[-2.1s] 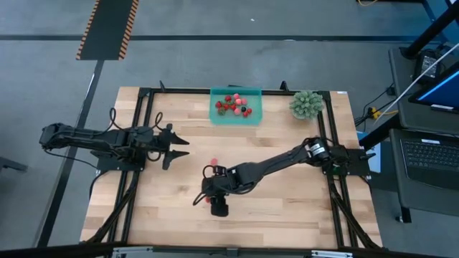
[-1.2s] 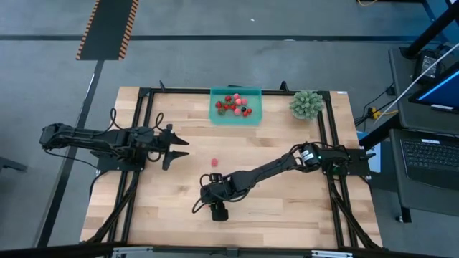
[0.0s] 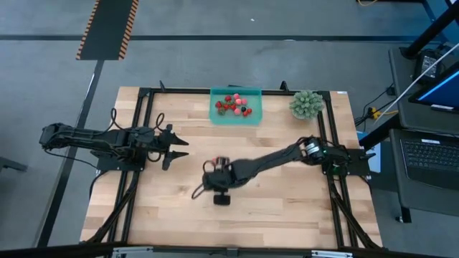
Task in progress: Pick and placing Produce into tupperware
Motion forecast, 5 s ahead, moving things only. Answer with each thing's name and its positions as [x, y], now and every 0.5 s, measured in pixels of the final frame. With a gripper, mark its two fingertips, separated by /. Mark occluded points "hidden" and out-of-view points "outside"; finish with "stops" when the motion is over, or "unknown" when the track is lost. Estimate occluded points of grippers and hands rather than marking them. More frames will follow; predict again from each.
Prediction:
robot's right gripper: [215, 188]/[215, 182] [223, 151]/[224, 145] [236, 115]/[238, 111] [245, 103]/[248, 100] [243, 105]/[246, 102] [242, 109]/[245, 106] [241, 108]/[245, 103] [241, 103]/[246, 98] [243, 125]/[248, 118] [227, 145]/[231, 138] [213, 162]/[215, 153]

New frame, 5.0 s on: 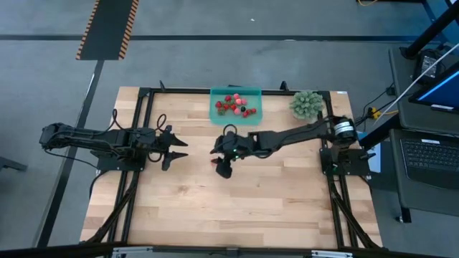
pink raspberry: [214, 163] [214, 163] [214, 163] hidden hidden hidden [210, 156] [209, 140] [219, 120] [226, 104] hidden
robot's right gripper: [213, 162]/[215, 153] [208, 169]/[209, 156] [209, 169]/[211, 156] [212, 167]/[214, 155] [212, 167]/[214, 157] [211, 164]/[212, 159] [209, 160]/[210, 156] [207, 143]/[209, 139] [212, 131]/[214, 128] [227, 112]/[230, 110] [234, 110]/[237, 108]

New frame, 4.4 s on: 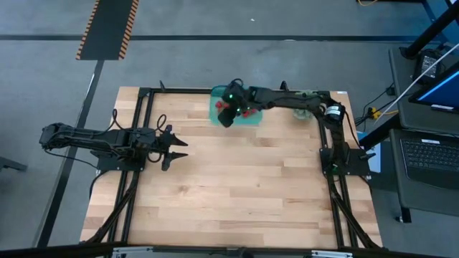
pink raspberry: [226, 104] hidden hidden hidden hidden [235, 118] hidden [235, 118] stops
robot's left gripper: [188, 146]/[188, 154] [188, 146]/[188, 154] [188, 146]/[188, 154] [188, 146]/[188, 154] [188, 146]/[188, 154] [188, 146]/[188, 154] [188, 145]/[188, 154] [188, 145]/[188, 153] [184, 141]/[183, 150] [177, 140]/[176, 149] [179, 140]/[178, 149]
robot's right gripper: [222, 114]/[225, 111] [234, 110]/[237, 107] [236, 112]/[239, 110] [236, 112]/[240, 109] [232, 109]/[239, 105] [227, 103]/[234, 99] [225, 115]/[230, 108] [236, 129]/[239, 121] [264, 136]/[264, 127] [285, 143]/[283, 133] [290, 149]/[287, 139]

